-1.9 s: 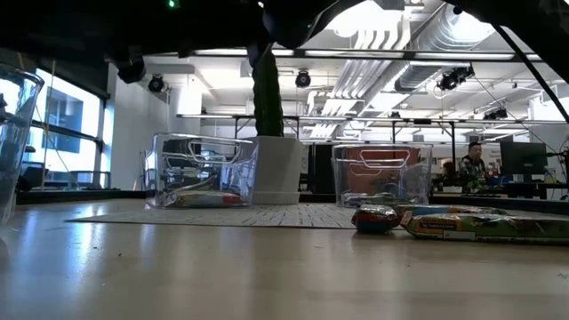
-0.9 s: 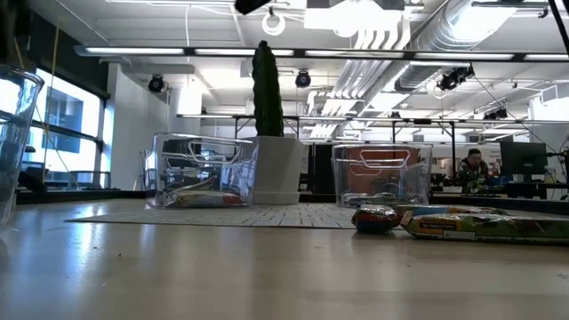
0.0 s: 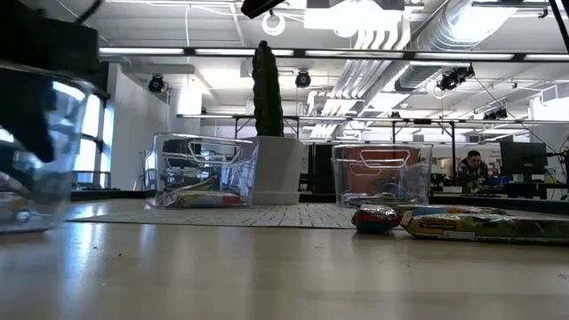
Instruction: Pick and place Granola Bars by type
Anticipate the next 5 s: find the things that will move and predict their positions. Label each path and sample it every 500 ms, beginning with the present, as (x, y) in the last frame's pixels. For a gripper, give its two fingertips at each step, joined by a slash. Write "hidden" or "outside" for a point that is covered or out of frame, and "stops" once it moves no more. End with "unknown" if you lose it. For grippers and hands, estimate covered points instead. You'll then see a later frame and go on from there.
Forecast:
clear plastic bin: (37, 148) (66, 148) stops
patterned placemat: (316, 216) (329, 214) stops
blue and brown granola bar: (447, 212) (447, 212) (447, 212) (447, 212) (447, 212) (447, 212) (447, 212) (447, 212) (447, 212) (446, 210) (391, 171)
robot's left gripper: (56, 156)/(56, 156) (110, 138)/(110, 138) outside outside outside outside stops
robot's right gripper: (246, 14)/(251, 15) (316, 46)/(315, 51) (405, 69)/(397, 72) (463, 175)/(453, 165) (402, 139)/(405, 141) (422, 174)/(422, 176) (414, 172)/(412, 174) (424, 179)/(422, 180) (429, 196)/(429, 197) (423, 220)/(424, 219) (420, 208)/(420, 208)

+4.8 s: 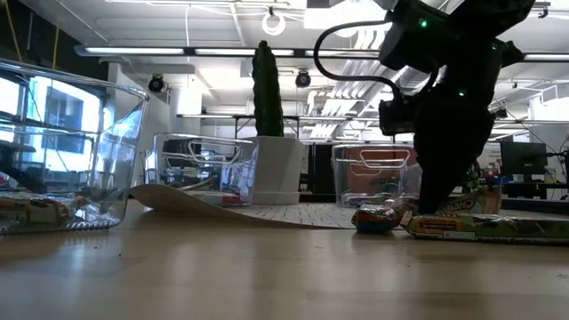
blue and brown granola bar: (444, 206) (311, 118) (179, 30) (90, 68) (80, 128) (86, 160) (87, 179) (87, 190) stops
robot's right gripper: (424, 223)/(425, 223) (361, 137)/(361, 137) outside (98, 66)/(98, 66) (90, 101)/(92, 102) (91, 37)/(104, 42) outside (508, 20)/(460, 55) (538, 122)/(482, 134) (559, 224)/(506, 215) (542, 272)/(501, 258)

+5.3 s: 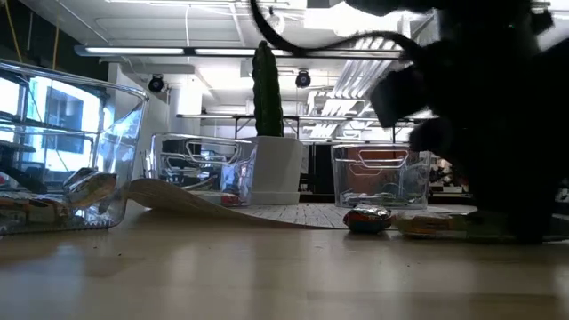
green granola bar: (485, 227) (222, 34) (156, 97) (90, 160) (53, 205) stops
white and orange granola bar: hidden hidden hidden hidden hidden hidden hidden hidden hidden (411, 83) (263, 45)
red and blue granola bar: (367, 219) (352, 217) stops
robot's right gripper: (523, 244)/(499, 238) (238, 54)/(239, 60) (109, 11)/(118, 22) (104, 69)/(115, 78) outside/(145, 6) (400, 34)/(398, 58) outside outside outside (517, 156)/(511, 168) outside

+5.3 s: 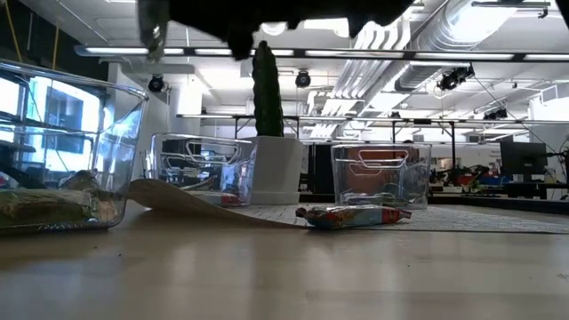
white and orange granola bar: (153, 16) (65, 82) (18, 174) (31, 183) stops
red and blue granola bar: (352, 217) (352, 217) (352, 217) (352, 217) (352, 217) (352, 217) (350, 216) (349, 216) (322, 165) (258, 142) (180, 160)
robot's left gripper: outside outside outside (162, 13)/(162, 13) (275, 70)/(280, 57) (332, 165)/(344, 156) (334, 208)/(348, 204) (335, 214)/(349, 208) (333, 181)/(333, 180) (210, 84)/(210, 84) (184, 149)/(184, 149)
robot's right gripper: outside (57, 55)/(69, 67) (67, 28)/(83, 45) (242, 0)/(244, 9) (347, 10)/(342, 16) (400, 76)/(397, 82) (403, 104)/(401, 109) (420, 132)/(419, 136) (421, 133)/(420, 138) (421, 133)/(421, 142) (418, 130)/(420, 139)

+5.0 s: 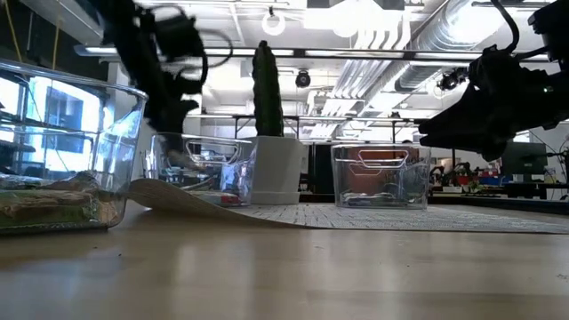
red and blue granola bar: (180, 160) (196, 191) stops
robot's left gripper: (184, 149)/(184, 149) (174, 165)/(178, 166) (173, 87)/(179, 84) (131, 52)/(129, 40) (158, 74)/(152, 65) (157, 78)/(149, 70) (152, 103)/(144, 97) stops
robot's right gripper: (418, 130)/(420, 139) (417, 130)/(420, 139) (419, 71)/(415, 84) (448, 43)/(437, 57) (464, 51)/(452, 64) (461, 61)/(451, 71) stops

